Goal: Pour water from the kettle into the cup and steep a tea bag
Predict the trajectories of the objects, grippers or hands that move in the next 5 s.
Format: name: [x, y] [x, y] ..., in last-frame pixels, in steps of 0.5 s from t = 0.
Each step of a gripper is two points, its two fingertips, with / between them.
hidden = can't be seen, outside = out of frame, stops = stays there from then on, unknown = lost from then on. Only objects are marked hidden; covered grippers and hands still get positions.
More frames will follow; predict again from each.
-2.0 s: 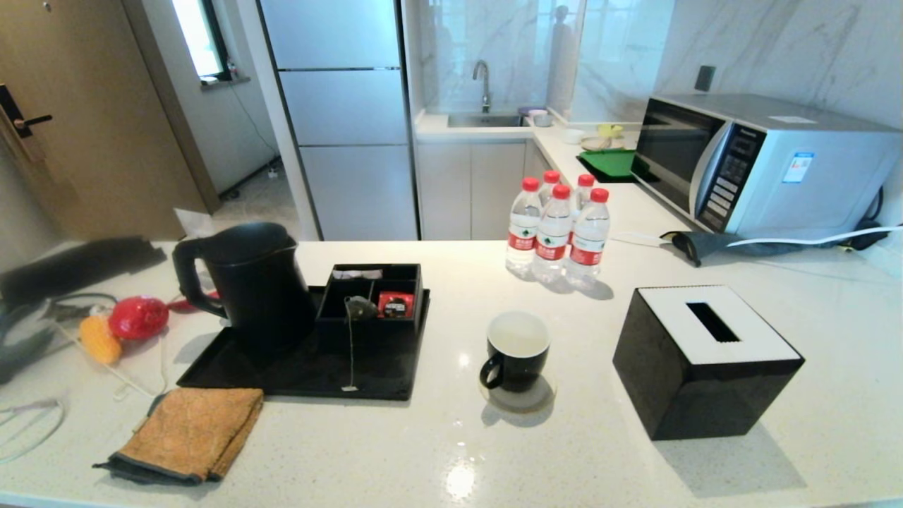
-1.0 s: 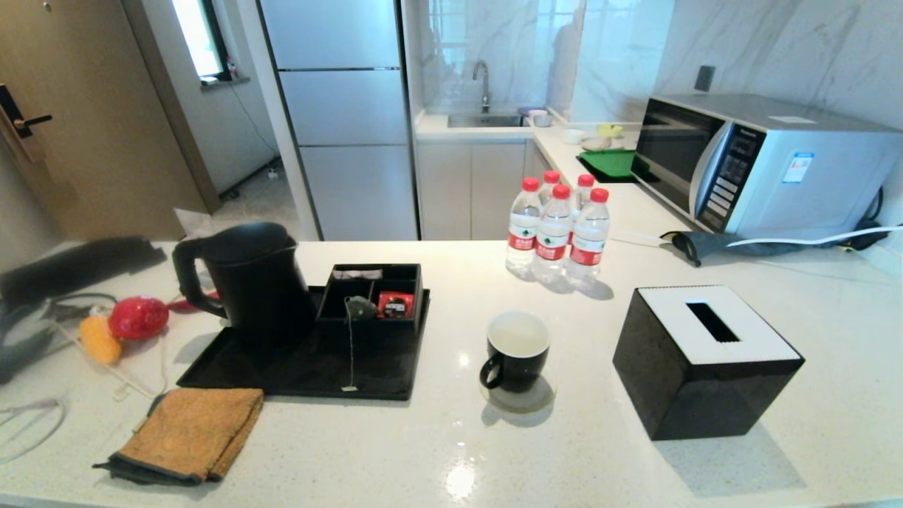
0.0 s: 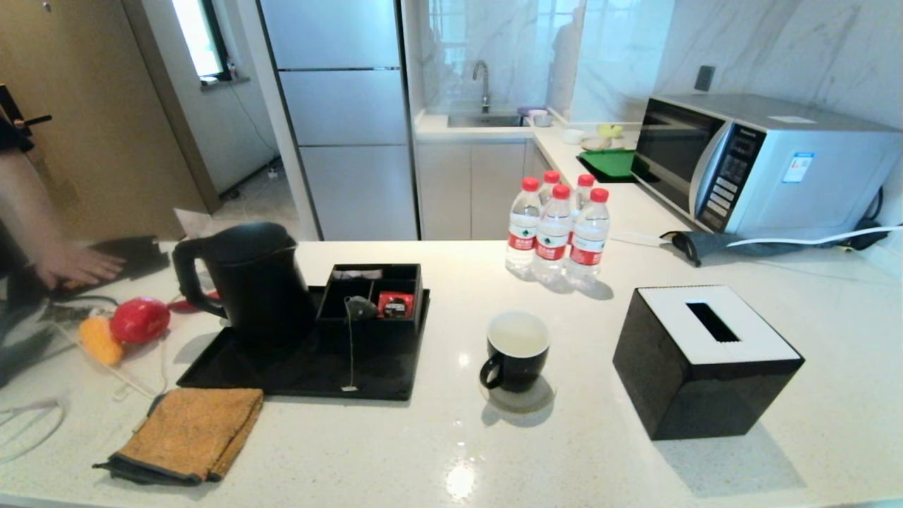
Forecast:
robot's left gripper: outside [19, 353]/[22, 352] [83, 329]/[97, 326] [80, 336]/[143, 320] [94, 326]/[167, 310] [88, 326]/[165, 311] [87, 326]/[166, 311] [86, 322]/[165, 307] [99, 312]/[174, 299] [116, 303]/[186, 293] [134, 295]/[200, 286]

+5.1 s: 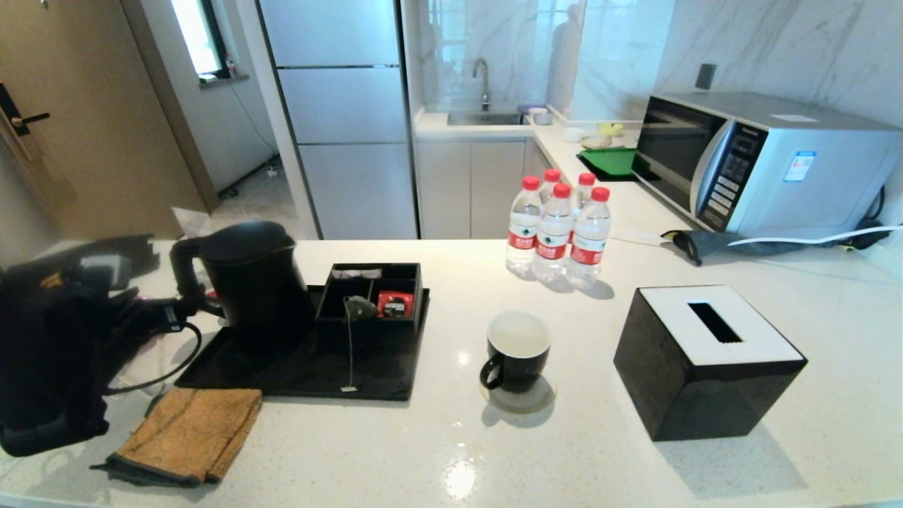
black electric kettle: [253, 284] [253, 284] [253, 284] [254, 283] [256, 282] [259, 281] [259, 279] [256, 277] [255, 277] [254, 274] [247, 263]
robot's left gripper: [139, 293]/[204, 285] [154, 279]/[216, 273] [159, 271]/[219, 266] [161, 259]/[221, 256] [169, 252]/[228, 249] [171, 249]/[230, 246] [184, 248]/[221, 246] [200, 248]/[213, 247] [201, 247]/[214, 247] [196, 240]/[209, 239] [184, 229]/[198, 228]

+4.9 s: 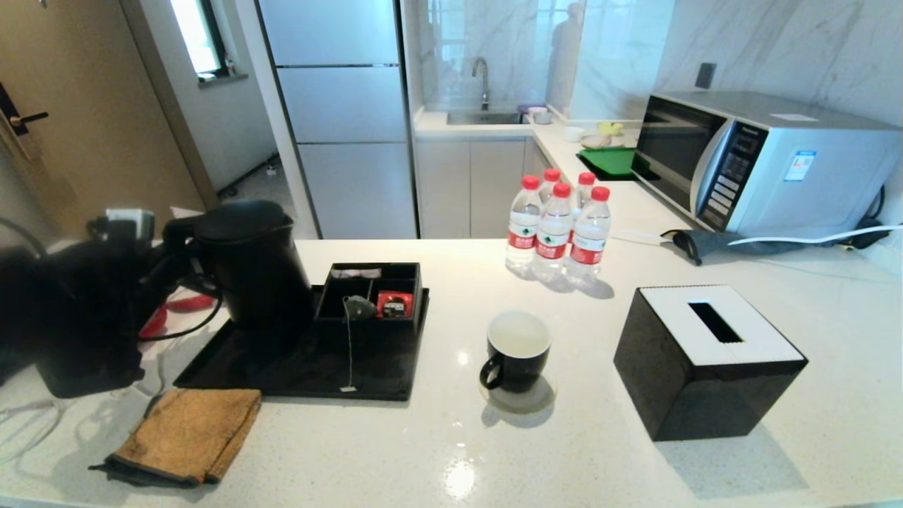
black electric kettle: [248, 264] [238, 255] [217, 253] [248, 269] [279, 285] [310, 298] [342, 299] [369, 303] [372, 314] [376, 325] [382, 330]
robot's left gripper: [185, 230]/[200, 229] [172, 221]/[187, 220] [142, 217]/[159, 215] [122, 221]/[142, 220] [184, 230]/[202, 230] [245, 231]/[263, 232] [279, 224]/[297, 226] [293, 230]/[312, 233] [299, 240]/[319, 244] [301, 255]/[321, 261] [302, 253]/[322, 260]

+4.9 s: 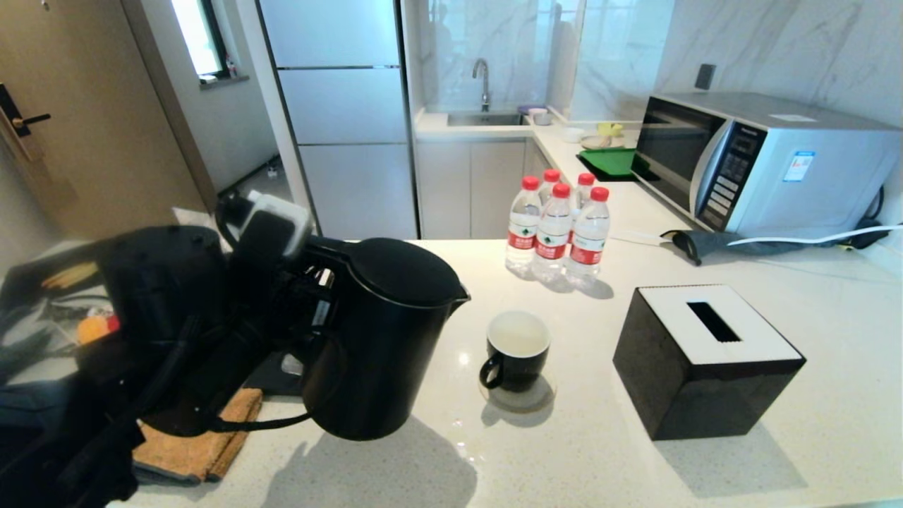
black electric kettle: [378, 332] [393, 326] [399, 320] [411, 321] [416, 320] stops
robot's left gripper: [298, 253]/[319, 260] [314, 246]/[333, 253] [328, 242]/[347, 250] [343, 242]/[361, 250] [351, 237]/[368, 246] [356, 234]/[373, 244] [361, 226]/[376, 237] [372, 225]/[387, 236] stops

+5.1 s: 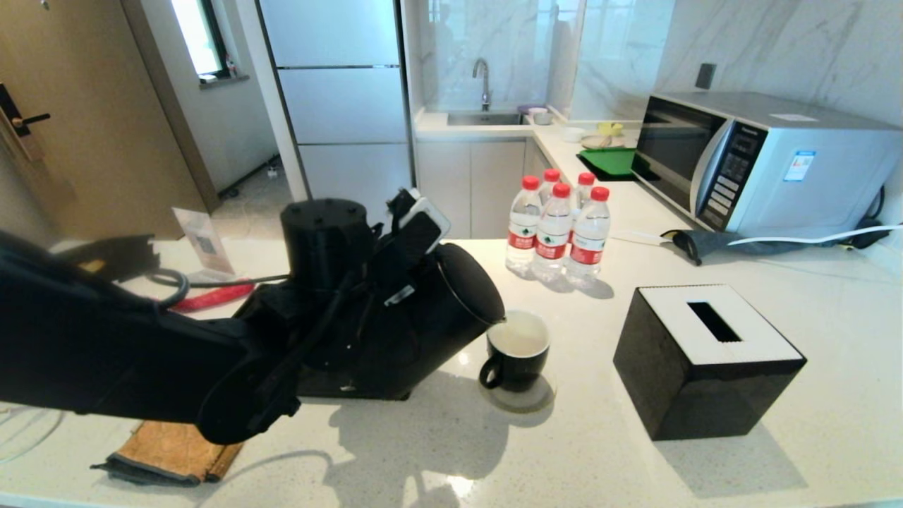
robot's left gripper: [378, 225]/[392, 238] [380, 222]/[393, 234] [381, 216]/[394, 229] [386, 216]/[400, 229] [386, 214]/[400, 227] stops

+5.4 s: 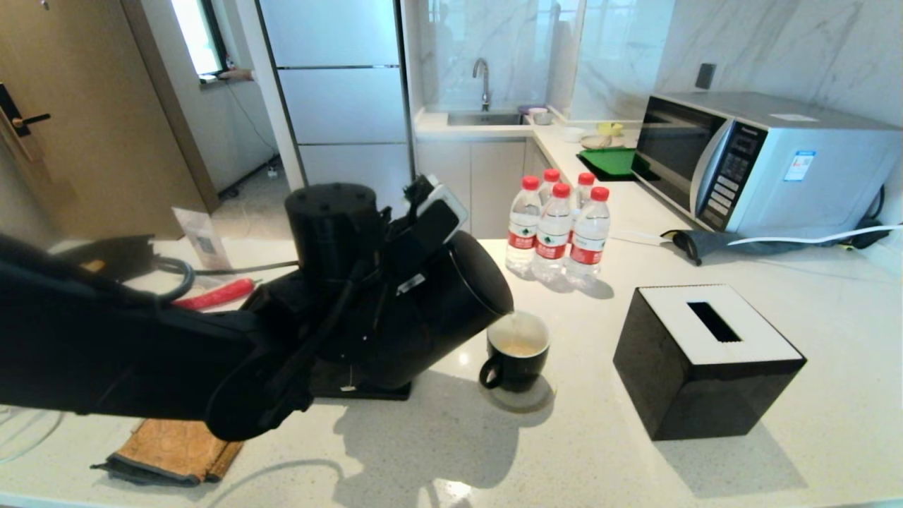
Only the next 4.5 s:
black electric kettle: [426, 305] [428, 314] [429, 317] [424, 287] [354, 272] [267, 260] [181, 248] [189, 272] [226, 299] [246, 289]
robot's left gripper: [386, 210]/[399, 223] [384, 221]/[398, 234] [382, 226]/[397, 238] [366, 202]/[383, 212] [294, 176]/[315, 182] [130, 179]/[158, 179] [43, 225]/[71, 219] [74, 261]/[99, 254] [130, 284]/[150, 278] [158, 278]/[176, 273]

